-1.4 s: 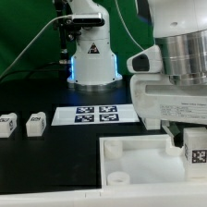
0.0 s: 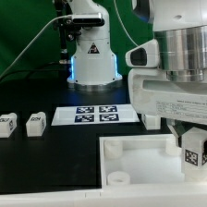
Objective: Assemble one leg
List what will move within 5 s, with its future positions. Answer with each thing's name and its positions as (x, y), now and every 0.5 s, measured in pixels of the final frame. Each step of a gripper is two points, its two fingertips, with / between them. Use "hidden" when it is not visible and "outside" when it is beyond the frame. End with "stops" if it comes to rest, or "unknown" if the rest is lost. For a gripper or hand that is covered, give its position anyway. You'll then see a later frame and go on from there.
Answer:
gripper: (189, 148)/outside (198, 146)/(205, 155) (188, 144)/outside (177, 147)/outside (185, 148)/outside (191, 146)/outside (202, 147)/outside (202, 147)/outside (184, 148)/outside (178, 150)/outside (190, 150)/outside

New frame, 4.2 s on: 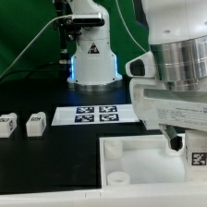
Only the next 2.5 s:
white leg with marker tags: (198, 156) (197, 156) (197, 156) (197, 156) (194, 155) (193, 155)
gripper: (180, 150)/outside (179, 150)/outside (193, 149)/outside (202, 149)/(205, 158) (200, 149)/(201, 159) (201, 136)/(205, 154)

